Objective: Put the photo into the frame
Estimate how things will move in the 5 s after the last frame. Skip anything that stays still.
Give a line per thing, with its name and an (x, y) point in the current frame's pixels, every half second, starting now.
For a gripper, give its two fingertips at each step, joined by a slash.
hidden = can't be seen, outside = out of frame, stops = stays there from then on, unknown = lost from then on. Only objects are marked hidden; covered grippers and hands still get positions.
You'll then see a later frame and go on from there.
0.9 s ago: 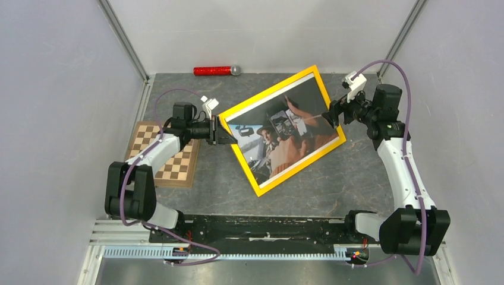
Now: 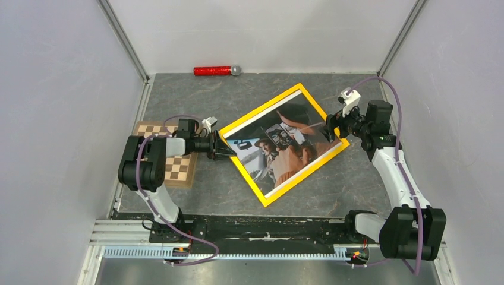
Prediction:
robot's left gripper: (234, 156)/(236, 155) (234, 160)/(236, 158) (234, 163)/(236, 160) (232, 160)/(237, 154) (228, 158)/(235, 152) (223, 155)/(232, 149) (218, 146)/(228, 143) (217, 138)/(228, 139) stops
robot's right gripper: (319, 128)/(335, 117) (318, 132)/(334, 121) (318, 132)/(334, 121) (319, 133)/(334, 122) (320, 132)/(336, 122) (321, 129)/(338, 119) (322, 123)/(339, 115) (319, 118)/(331, 112) (317, 118)/(327, 113) (318, 119)/(325, 116) (320, 119)/(324, 117)

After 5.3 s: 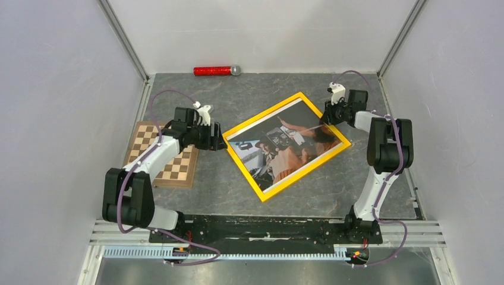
robot's left gripper: (213, 145)/(226, 146) (217, 156)/(229, 156) (225, 153)/(236, 153) (229, 147)/(234, 147) (230, 129)/(234, 129) (228, 121)/(240, 120) (210, 103)/(225, 103) (187, 116)/(208, 119) (184, 125)/(205, 130) (182, 129)/(203, 134) (180, 130)/(202, 134)
robot's right gripper: (323, 119)/(326, 117) (329, 126)/(333, 125) (331, 142)/(334, 141) (331, 149)/(335, 148) (328, 142)/(333, 141) (322, 128)/(335, 126) (335, 111)/(357, 106) (345, 125)/(370, 122) (347, 136)/(373, 134) (348, 139)/(374, 136) (351, 139)/(377, 136)

